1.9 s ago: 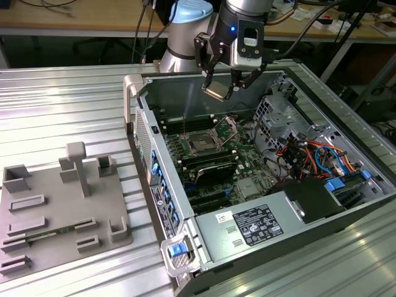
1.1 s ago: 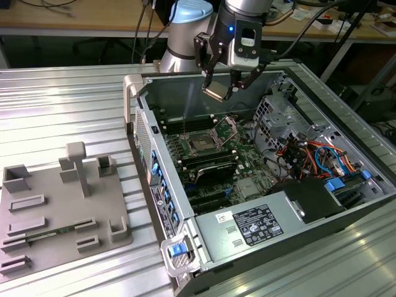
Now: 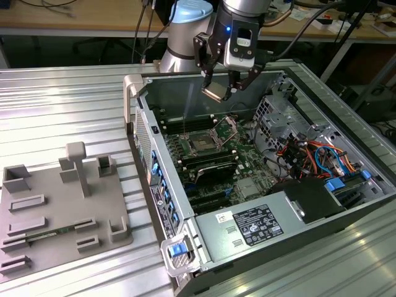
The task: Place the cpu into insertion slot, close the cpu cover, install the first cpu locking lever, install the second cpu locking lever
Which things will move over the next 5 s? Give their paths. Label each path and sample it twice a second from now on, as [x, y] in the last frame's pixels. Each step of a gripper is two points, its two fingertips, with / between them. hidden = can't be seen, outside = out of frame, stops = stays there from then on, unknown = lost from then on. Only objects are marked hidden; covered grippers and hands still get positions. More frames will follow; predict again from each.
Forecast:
gripper: [227, 96]/[208, 86] [226, 96]/[208, 87] [226, 97]/[208, 87] [226, 97]/[208, 87] [225, 98]/[208, 87] [225, 99]/[209, 88] [225, 100]/[209, 88] [225, 101]/[210, 89] stops

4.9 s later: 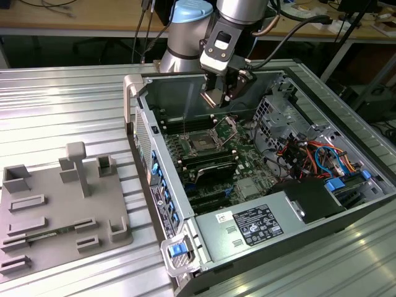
square cpu chip: [213, 98] [213, 98] [213, 98] [211, 103] [210, 109] [209, 113] [209, 113] [209, 113] [209, 113] [209, 114] [207, 117]
gripper: [224, 104]/[211, 91] [224, 104]/[211, 91] [224, 104]/[211, 91] [221, 111]/[210, 97] [219, 116]/[211, 102] [218, 119]/[210, 105] [218, 119]/[210, 106] [218, 120]/[210, 106] [218, 120]/[210, 106] [218, 120]/[210, 106] [217, 123]/[209, 109]

